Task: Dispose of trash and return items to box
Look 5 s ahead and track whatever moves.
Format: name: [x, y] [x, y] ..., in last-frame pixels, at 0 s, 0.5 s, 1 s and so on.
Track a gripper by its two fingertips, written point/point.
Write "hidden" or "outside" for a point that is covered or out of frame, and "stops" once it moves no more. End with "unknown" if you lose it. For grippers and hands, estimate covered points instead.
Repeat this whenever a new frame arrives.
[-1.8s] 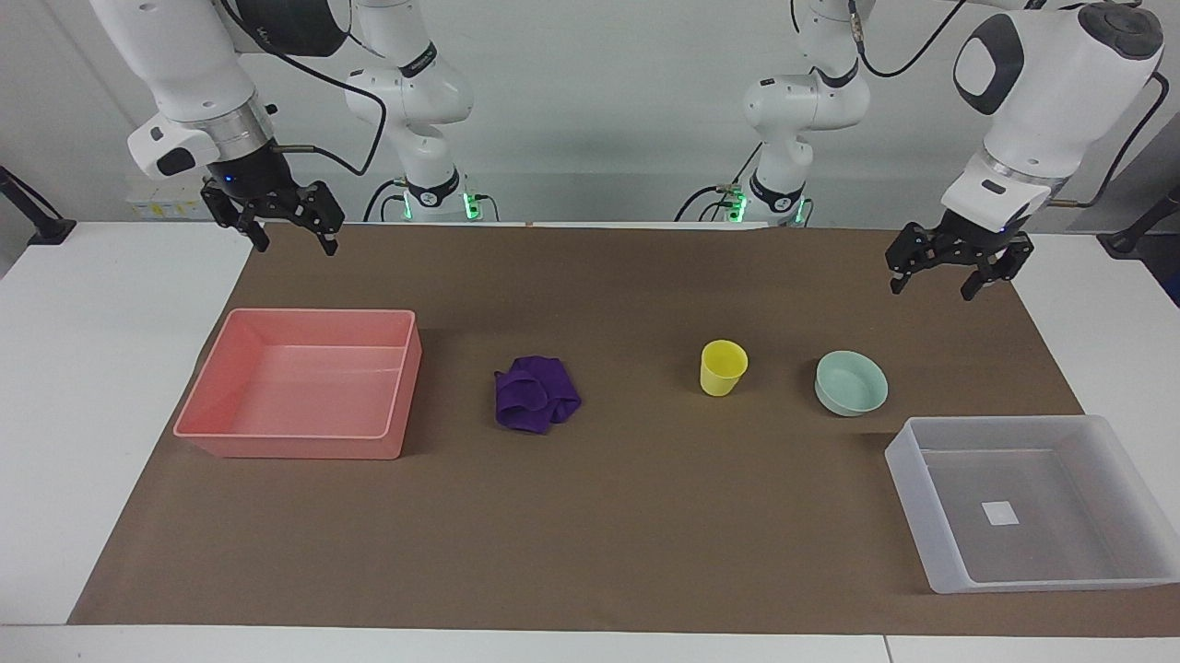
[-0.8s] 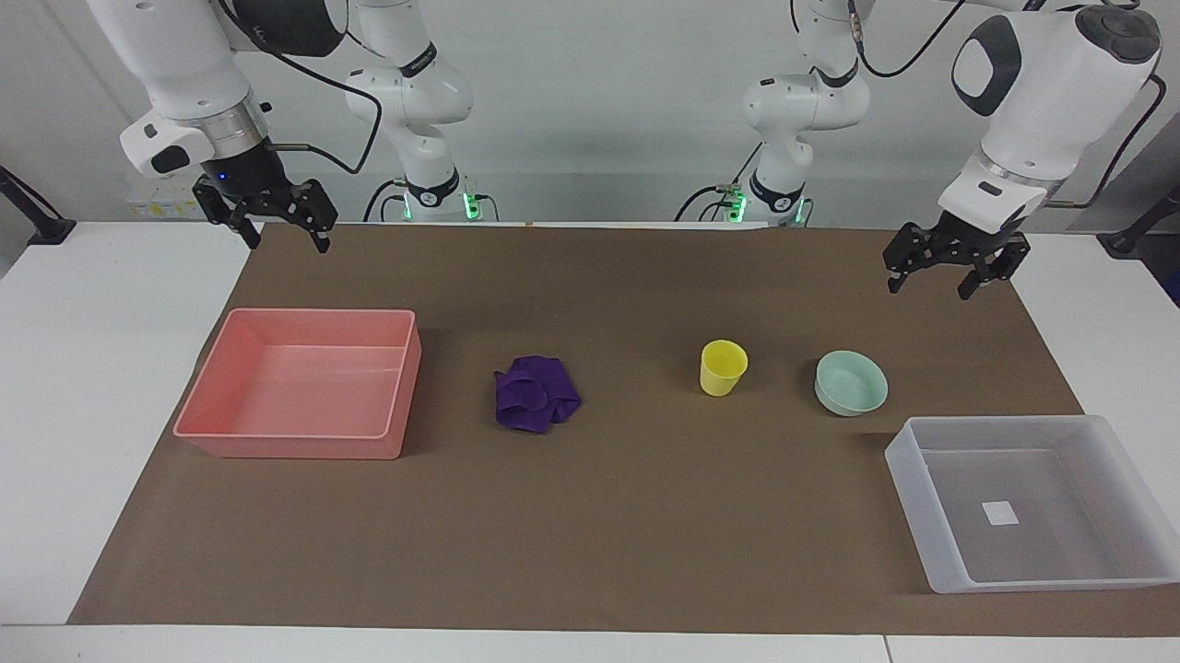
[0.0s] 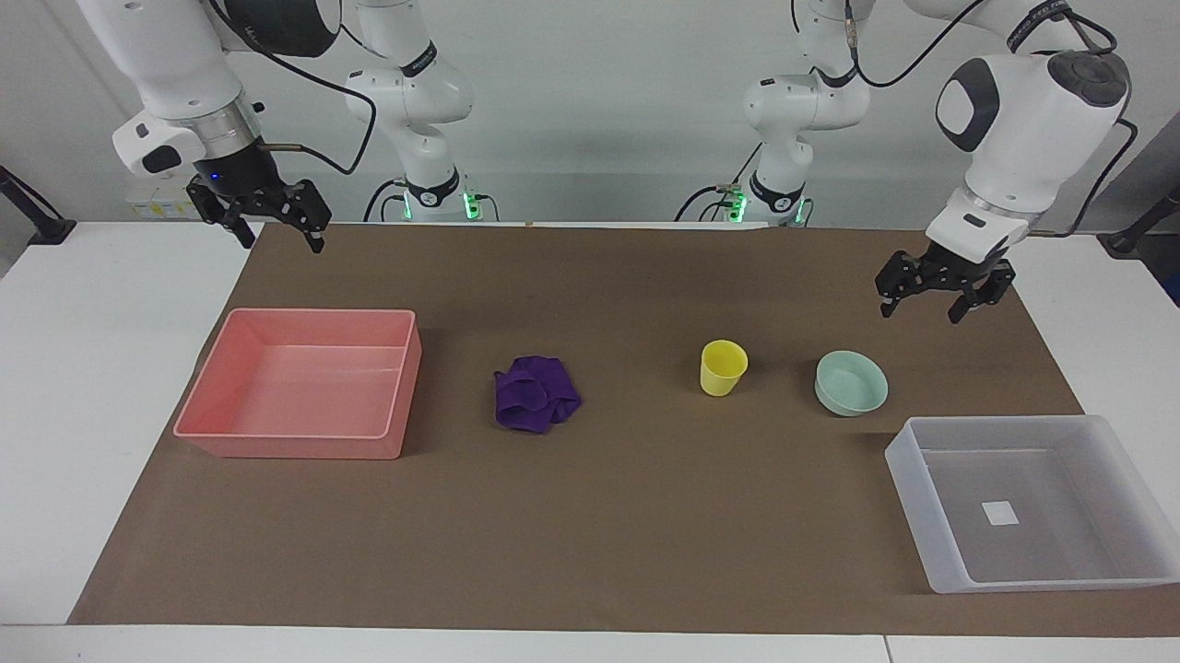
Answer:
mint green bowl: [850, 383] [850, 383] [850, 383] [850, 383] [845, 383] [850, 381] [896, 388] [962, 430] [1008, 471] [1024, 495] [1020, 502]
robot's left gripper: [889, 314]/[952, 318] [877, 352]/[934, 354] [860, 376]/[913, 378] [849, 389]/[899, 391] [860, 394]/[880, 395] [881, 386]/[883, 386] [932, 389]/[933, 389] [1002, 426]/[1004, 426] [1053, 473]/[1054, 473] [1051, 499]/[1053, 499] [1047, 498]/[1049, 498]
robot's right gripper: [252, 243]/[317, 248] [255, 242]/[319, 247] [255, 242]/[319, 246] [255, 242]/[319, 247] [257, 243]/[320, 247] [258, 242]/[321, 247] [260, 243]/[323, 248] [303, 272]/[367, 272] [365, 316]/[427, 317] [440, 372]/[498, 368] [479, 407]/[533, 401]

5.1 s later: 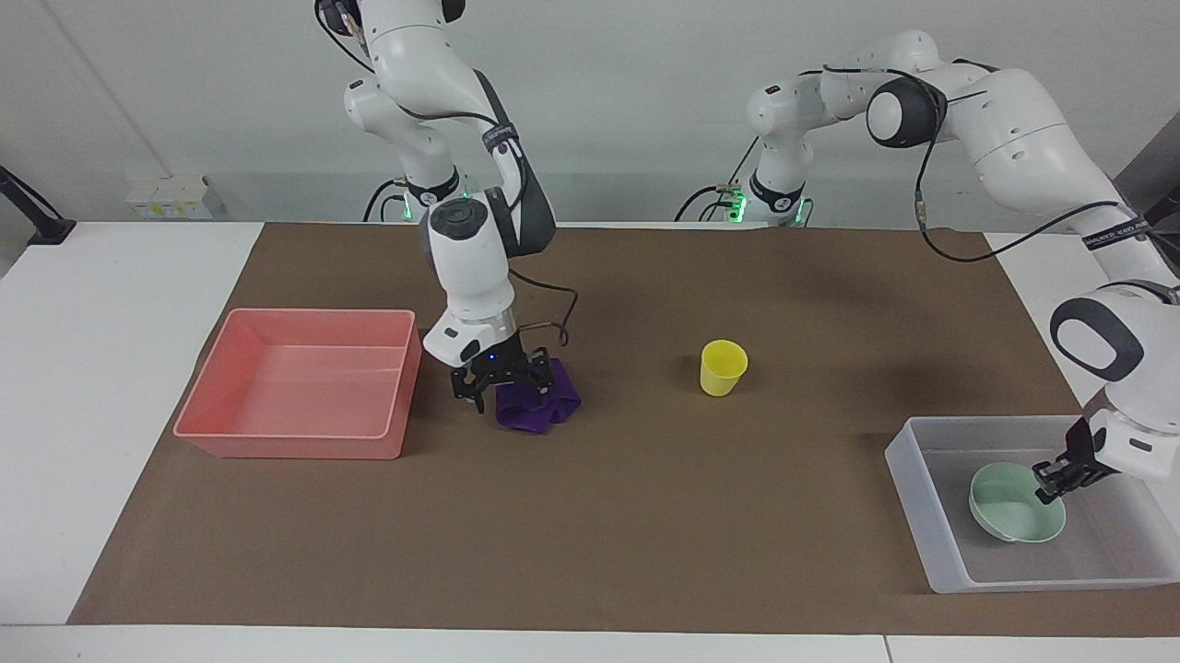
crumpled purple cloth: [535, 394] [535, 394] [535, 396] [536, 399] [537, 394] [531, 361] [507, 331] [443, 303] [337, 305] [280, 329] [296, 367]
yellow cup: [723, 367] [723, 367] [723, 367] [723, 367] [723, 367] [723, 367] [723, 367] [723, 367] [723, 367] [725, 371] [769, 383]
robot's left gripper: [1046, 500]/[1047, 499] [1042, 506]/[1043, 505] [1034, 506]/[1054, 502] [1044, 484]/[1099, 480] [963, 426]/[1026, 430] [841, 392]/[899, 402] [765, 381]/[819, 395] [743, 367]/[795, 382] [724, 371]/[772, 384] [737, 383]/[743, 385] [780, 389]/[783, 389]
robot's right gripper: [484, 409]/[538, 402] [500, 411]/[550, 401] [499, 411]/[544, 401] [516, 411]/[529, 408] [518, 399]/[526, 399] [510, 364]/[519, 364] [481, 325]/[490, 326] [419, 298]/[429, 298] [310, 300]/[320, 300] [237, 324]/[248, 324] [265, 373]/[275, 373]

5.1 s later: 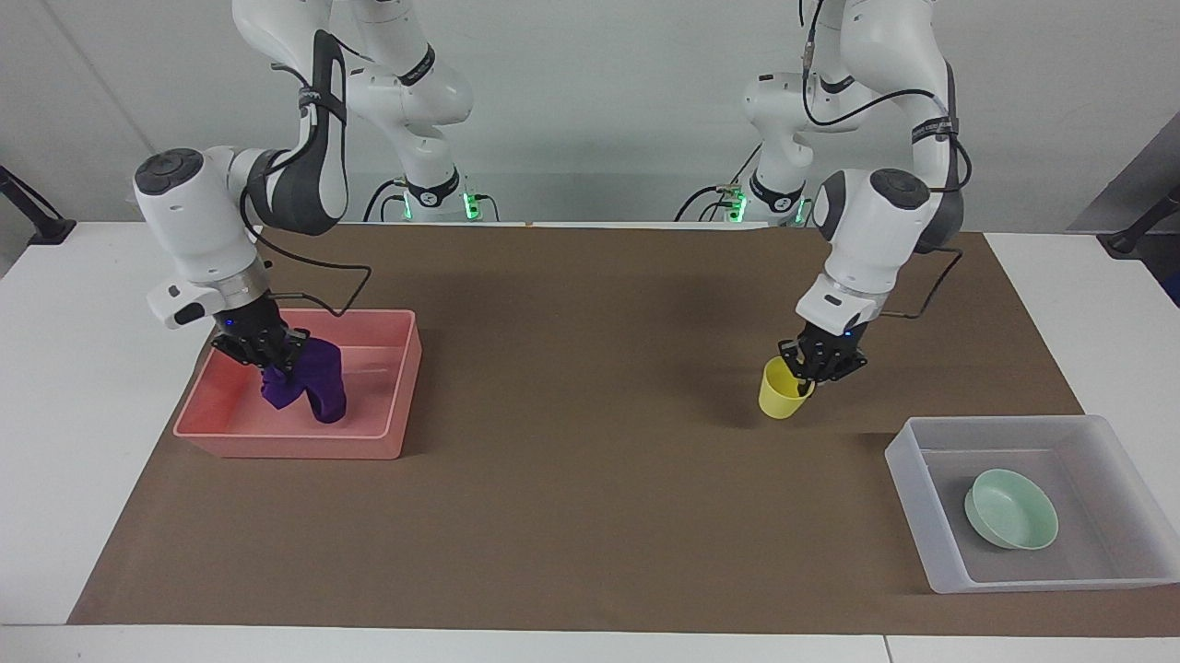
crumpled purple cloth: [306, 378] [319, 384] [327, 390] stops
yellow cup: [784, 387] [900, 420] [993, 451] [1040, 476] [1040, 482] [1022, 488] stops
robot's left gripper: [805, 395]/[807, 396] [914, 427]/[916, 427] [1022, 456]/[1024, 456] [1064, 479]/[1067, 479] [1062, 487]/[1065, 486] [1045, 491]/[1048, 491] [1034, 491]/[1038, 491] [1021, 486]/[1072, 486] [973, 432]/[1042, 440] [896, 350]/[962, 360] [856, 290]/[924, 297]
robot's right gripper: [278, 378]/[287, 378] [299, 388]/[308, 388] [289, 387]/[321, 388] [276, 369]/[331, 372] [290, 333]/[346, 338] [272, 282]/[334, 287] [261, 243]/[326, 246] [260, 234]/[325, 236] stops

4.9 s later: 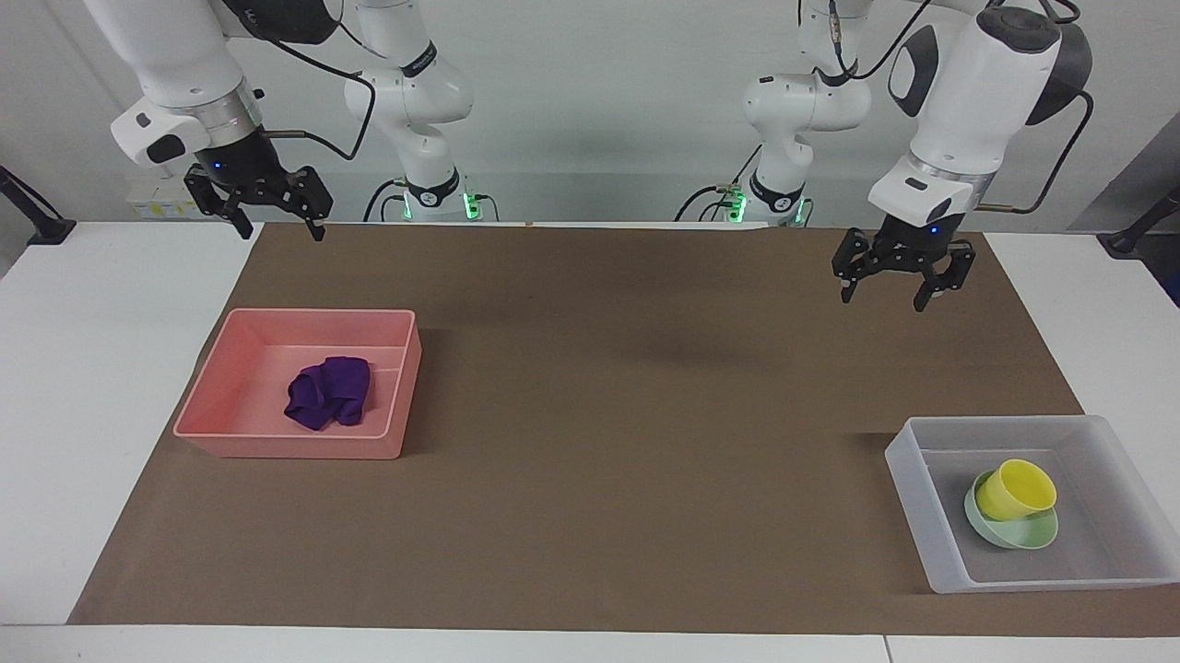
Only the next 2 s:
robot's left gripper: [850, 298]/[918, 305] [887, 277]/[956, 283] [887, 271]/[955, 275] [898, 271]/[965, 275] unknown

